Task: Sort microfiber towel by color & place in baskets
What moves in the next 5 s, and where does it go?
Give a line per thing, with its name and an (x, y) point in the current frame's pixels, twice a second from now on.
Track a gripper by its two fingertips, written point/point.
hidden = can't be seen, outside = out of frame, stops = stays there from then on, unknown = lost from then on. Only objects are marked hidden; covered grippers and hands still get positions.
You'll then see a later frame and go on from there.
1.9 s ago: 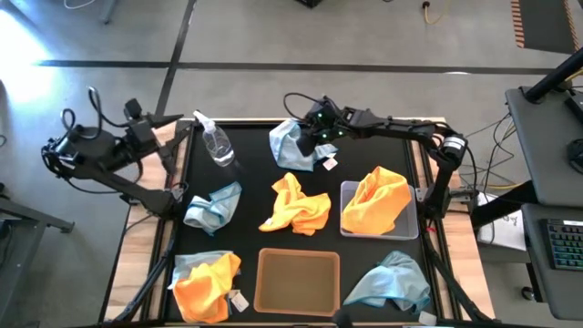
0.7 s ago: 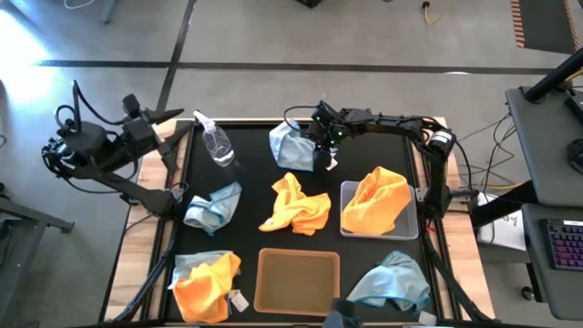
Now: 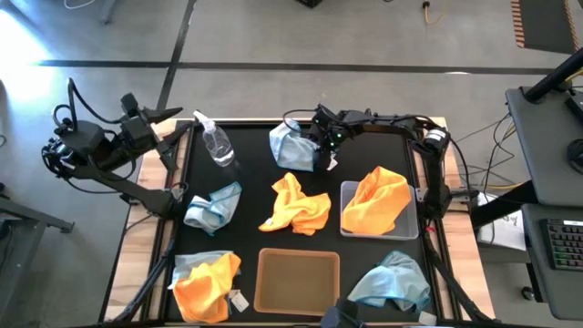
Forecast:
light blue towel: (298, 146) (298, 146) (297, 146) (295, 145) (304, 140) (295, 147) (290, 182) (302, 230) (312, 265) (297, 276) (293, 283)
robot's left gripper: (185, 109)/(193, 122) (185, 109)/(193, 122) (185, 109)/(193, 122) (185, 109)/(193, 122) (185, 110)/(193, 122) (179, 107)/(187, 119) (176, 106)/(184, 118) (177, 103)/(185, 115) (178, 103)/(185, 114) (176, 103)/(183, 113) (168, 99)/(174, 110)
robot's right gripper: (316, 156)/(319, 149) (317, 157)/(320, 151) (318, 154)/(318, 154) (312, 146)/(312, 146) (304, 112)/(304, 112) (297, 111)/(297, 111) (285, 148)/(285, 148) (304, 202)/(304, 202) (318, 247)/(318, 247) (300, 267)/(300, 267) (291, 270)/(290, 269)

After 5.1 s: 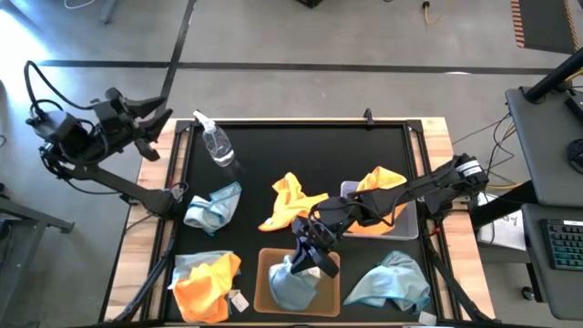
robot's right gripper: (291, 271)/(290, 269) (300, 269)/(298, 262) (304, 264)/(304, 257) (314, 274)/(314, 268) (321, 288)/(318, 284) (289, 220)/(291, 215) (309, 211)/(312, 207) (309, 210)/(312, 205) (307, 214)/(311, 208) (300, 210)/(304, 205) (302, 207)/(302, 206)

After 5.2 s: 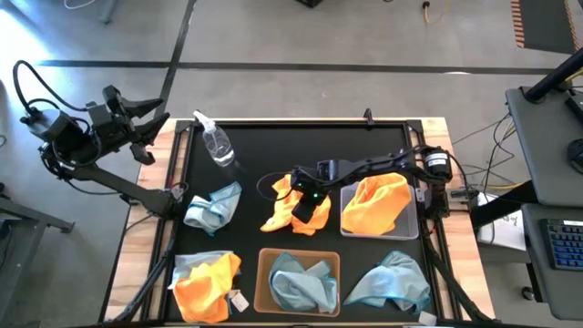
orange towel: (297, 208) (285, 202) (272, 196) (284, 195) (298, 192) (319, 184) (338, 184) (353, 188) (367, 194) (385, 184) (398, 192)
robot's left gripper: (164, 101)/(170, 113) (162, 100)/(168, 112) (157, 98)/(163, 110) (152, 96)/(158, 108) (147, 94)/(152, 105) (148, 93)/(154, 103) (156, 91)/(160, 102) (159, 89)/(163, 101) (161, 88)/(165, 100) (170, 92)/(174, 104) (174, 92)/(179, 105)
robot's right gripper: (302, 208)/(302, 208) (282, 192)/(282, 192) (276, 173)/(276, 173) (281, 166)/(281, 166) (299, 167)/(299, 167) (324, 158)/(324, 158) (344, 158)/(344, 158) (358, 165)/(358, 165) (377, 174)/(377, 174) (404, 160)/(404, 160) (401, 176)/(401, 176)

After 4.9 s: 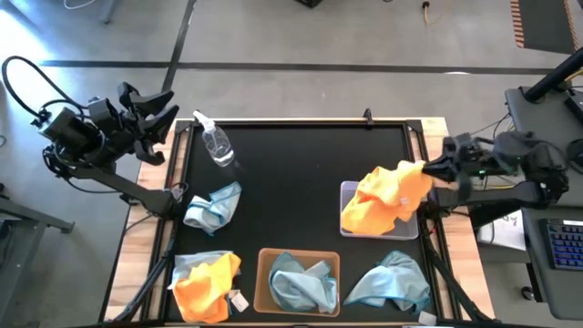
orange towel: (402, 190) (382, 201) (380, 202) (378, 205) (375, 208) stops
robot's left gripper: (174, 93)/(179, 106) (173, 92)/(179, 104) (174, 92)/(179, 105) (175, 93)/(181, 105) (176, 93)/(181, 106) (174, 92)/(179, 105) (175, 94)/(181, 106) (176, 94)/(181, 107) (177, 97)/(183, 110) (162, 99)/(166, 113) (153, 122)/(150, 138)
robot's right gripper: (406, 170)/(406, 170) (390, 189)/(390, 189) (387, 196)/(387, 196) (377, 198)/(379, 195) (372, 211)/(375, 207) (371, 210)/(372, 205) (366, 193)/(366, 186) (389, 213)/(391, 208) (379, 230)/(378, 225) (379, 280)/(375, 273) (396, 284)/(393, 281)

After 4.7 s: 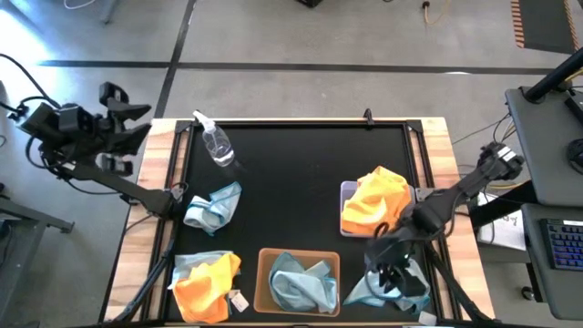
robot's left gripper: (151, 108)/(152, 124) (161, 139)/(156, 157) (194, 153)/(188, 171) (211, 160)/(205, 178) (213, 160)/(208, 179) (218, 163)/(213, 181) (225, 167)/(219, 184) (225, 167)/(219, 184) (225, 167)/(218, 185) (225, 167)/(218, 185) (217, 163)/(210, 180)
robot's right gripper: (384, 293)/(381, 288) (400, 279)/(397, 276) (391, 273)/(389, 270) (391, 274)/(388, 268) (389, 278)/(386, 269) (380, 282)/(377, 272) (387, 281)/(386, 271) (391, 289)/(390, 279) (392, 282)/(391, 275) (392, 279)/(392, 279) (385, 279)/(385, 279)

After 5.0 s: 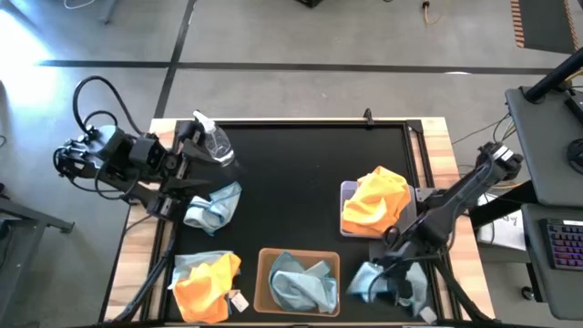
light blue towel: (389, 284) (360, 279) (350, 284) (337, 289) (311, 290) (298, 285) (298, 284) (301, 283) stops
robot's left gripper: (217, 163)/(210, 180) (198, 154)/(191, 172) (195, 152)/(188, 170) (196, 153)/(189, 171) (194, 152)/(187, 170) (178, 158)/(169, 176) (168, 165)/(157, 182) (150, 157)/(139, 175) stops
robot's right gripper: (385, 279)/(385, 279) (368, 273)/(368, 273) (365, 283)/(364, 283) (355, 296)/(354, 296) (315, 288)/(315, 288) (295, 271)/(295, 270) (289, 268)/(289, 268) (300, 271)/(300, 271) (308, 272)/(308, 271) (304, 265)/(304, 264) (303, 268)/(304, 259)

